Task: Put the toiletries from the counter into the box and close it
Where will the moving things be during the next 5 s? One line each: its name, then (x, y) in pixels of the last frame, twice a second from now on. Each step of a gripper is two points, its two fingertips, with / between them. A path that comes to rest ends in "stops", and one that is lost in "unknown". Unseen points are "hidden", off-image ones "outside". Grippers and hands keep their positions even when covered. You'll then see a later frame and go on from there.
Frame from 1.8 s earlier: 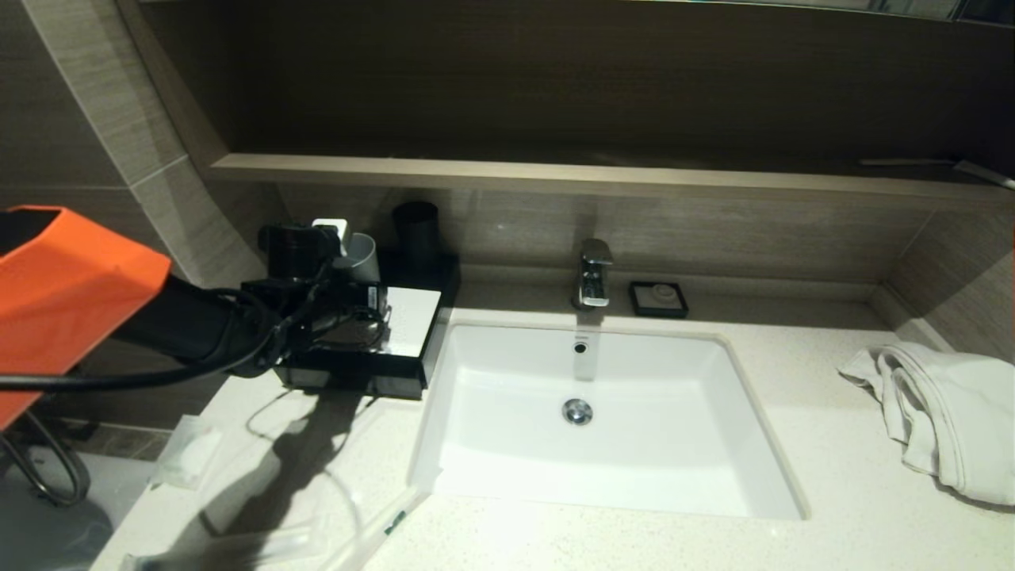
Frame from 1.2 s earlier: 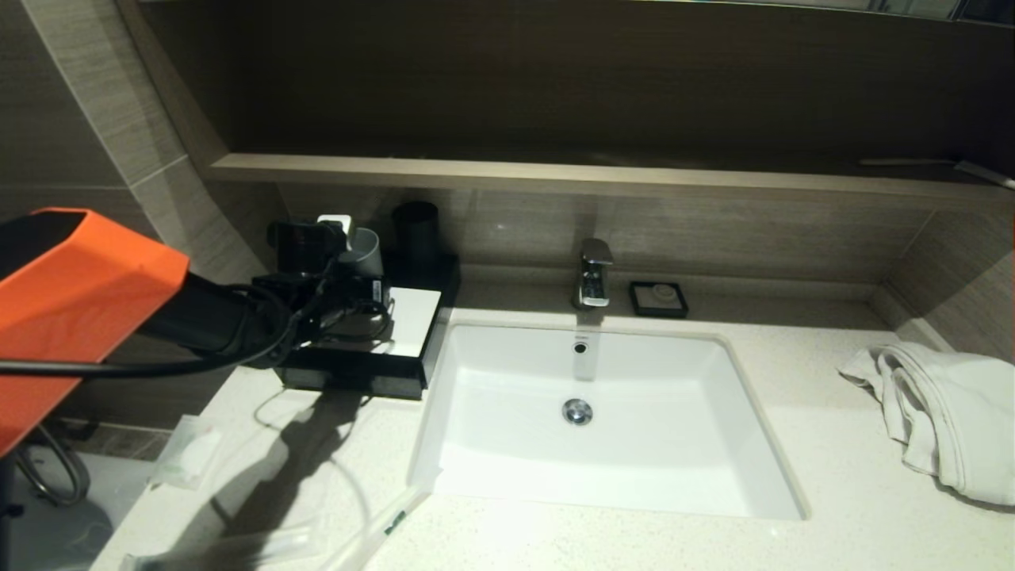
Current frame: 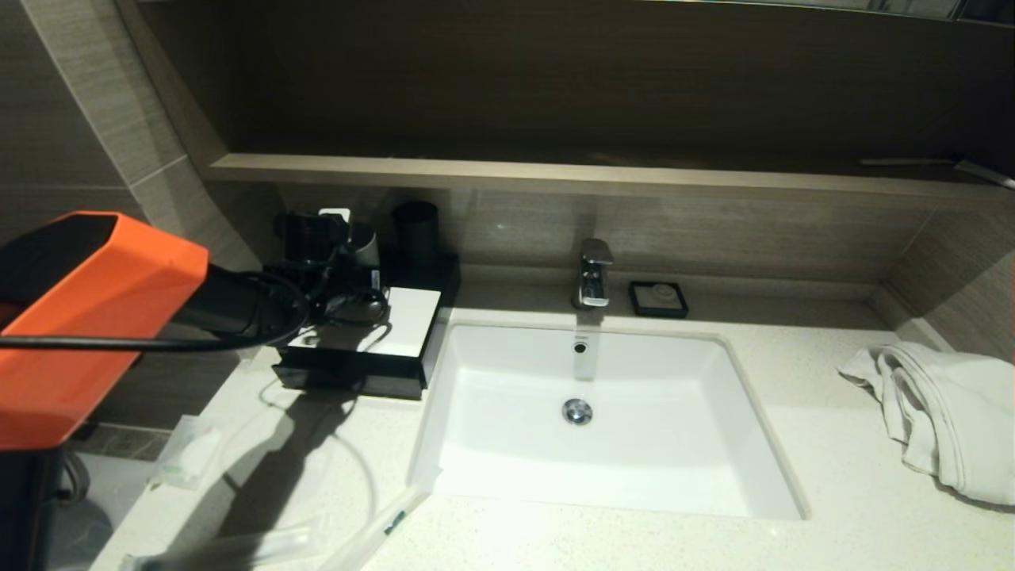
robot's left gripper: (343, 274)/(381, 275) (347, 272)/(383, 272) (347, 266)/(383, 265) (344, 267)/(380, 266) (343, 263)/(380, 262) (344, 265)/(381, 264) (346, 261)/(381, 260) (346, 261)/(381, 260) (339, 261)/(387, 260) (331, 262)/(387, 259) (317, 272)/(367, 269)

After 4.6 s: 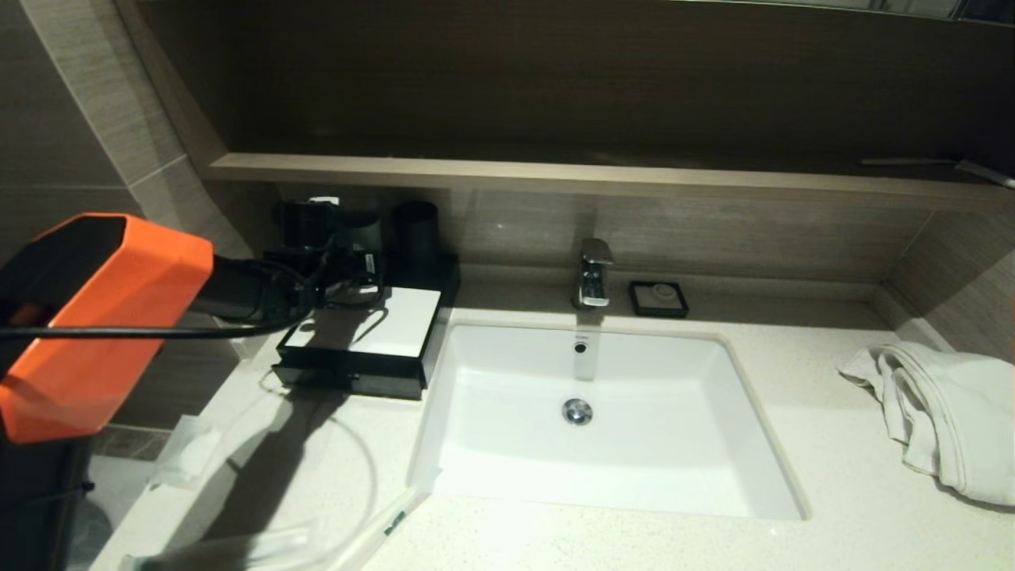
robot's left gripper: (328, 263)/(385, 260) (317, 276)/(359, 273) (339, 281)/(340, 281) (345, 276)/(347, 276) (349, 275)/(350, 275) (352, 275)/(353, 275) (354, 273)/(355, 273) (356, 273)/(357, 273) (356, 271)/(357, 271) (340, 281)/(342, 281) (303, 283)/(305, 283)

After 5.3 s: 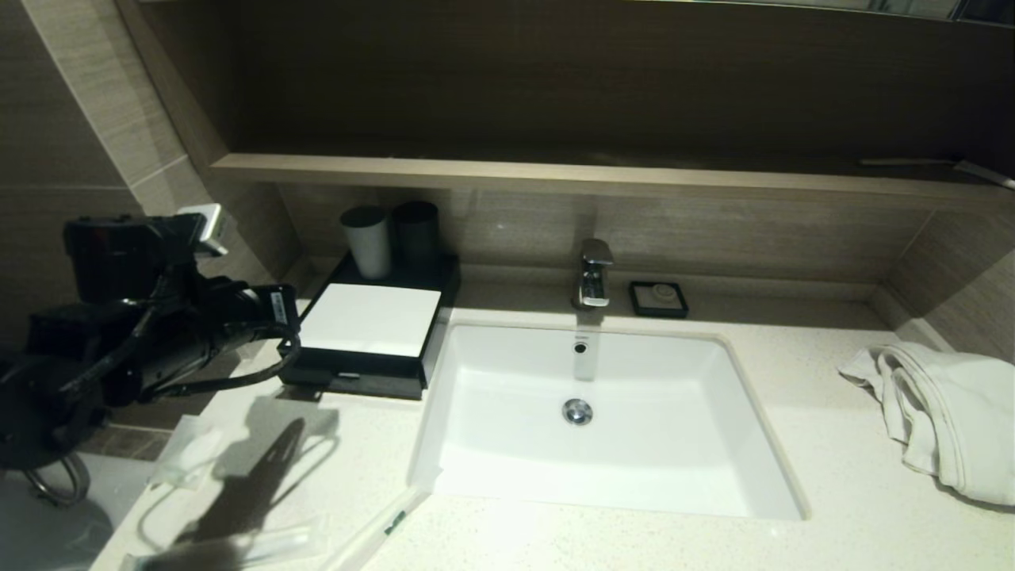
robot's left gripper: (288, 295)/(290, 295) (261, 343)/(263, 343) (275, 387)/(277, 387) (305, 380)/(307, 380) (320, 388)/(322, 388) (328, 385)/(329, 385) (331, 379)/(333, 379) stops

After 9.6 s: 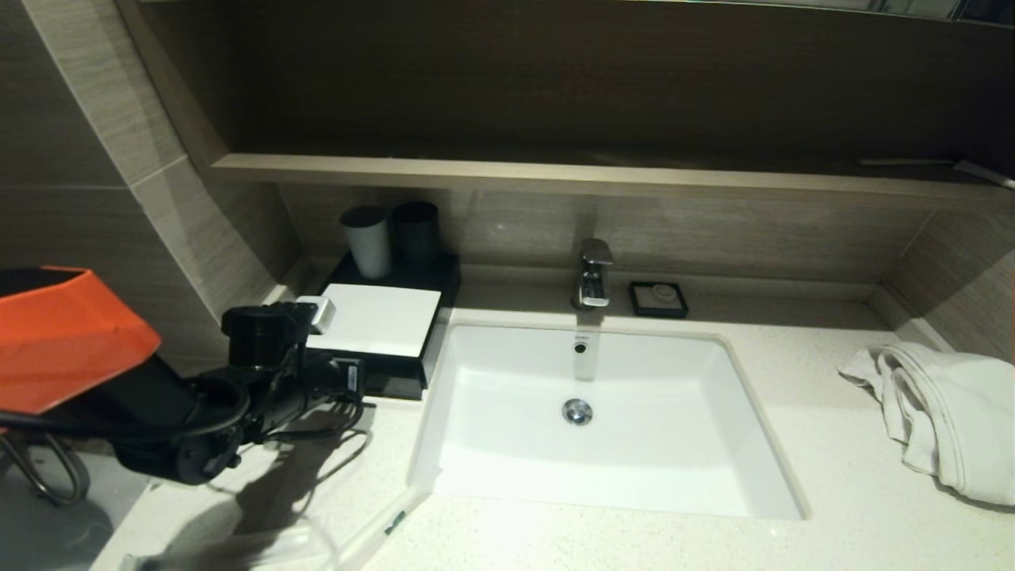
black box drawer: (365, 339) (365, 339) (364, 342) (362, 345) (359, 351) (354, 361) (349, 369) (346, 377) (342, 384) (339, 390) (338, 392)
robot's left gripper: (354, 366)/(355, 366) (354, 368)/(356, 368) (353, 371)/(354, 371) (349, 377)/(351, 377) (344, 387)/(345, 388) (338, 395)/(340, 395) (331, 408)/(333, 408) (326, 417)/(328, 417) (321, 423)/(323, 423) (316, 432)/(318, 432) (311, 437)/(313, 438)

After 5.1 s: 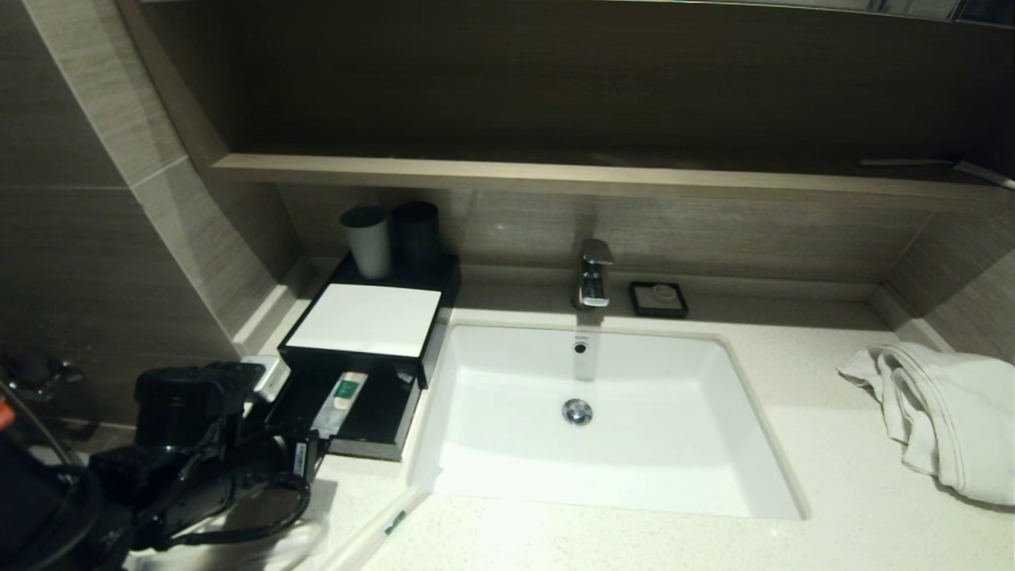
robot's left gripper: (311, 438)/(312, 439) (305, 423)/(307, 423) (273, 423)/(275, 423) (204, 477)/(206, 478) (200, 520)/(202, 522) outside outside outside (261, 563)/(261, 565) (266, 564)/(266, 567) (272, 564)/(272, 567)

